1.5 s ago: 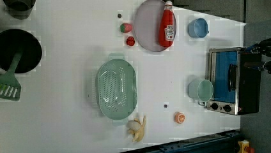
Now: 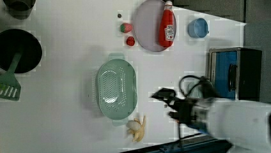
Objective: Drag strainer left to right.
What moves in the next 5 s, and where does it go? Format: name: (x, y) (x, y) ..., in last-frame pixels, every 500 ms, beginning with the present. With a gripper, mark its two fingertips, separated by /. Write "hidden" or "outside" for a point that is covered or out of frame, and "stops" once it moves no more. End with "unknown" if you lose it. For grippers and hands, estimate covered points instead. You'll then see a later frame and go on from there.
green oval strainer: (116, 89) (116, 89) (116, 89) (116, 89) (117, 89) (125, 88) (141, 86) (157, 85) (168, 85) (175, 86) (179, 86)
black robot gripper: (150, 97)/(168, 114) (117, 87)/(126, 109) (112, 88)/(118, 109) (114, 84)/(117, 103) (121, 78)/(123, 98) (130, 78)/(132, 98) (145, 76)/(147, 95) (159, 76)/(161, 94) (170, 76)/(172, 93) (177, 77)/(179, 94) (181, 77)/(184, 94)

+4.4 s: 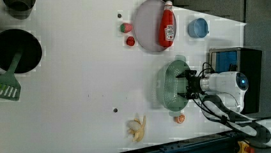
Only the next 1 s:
black robot gripper: (176, 77)/(177, 94) (180, 77)/(183, 94) (200, 76)/(209, 95)

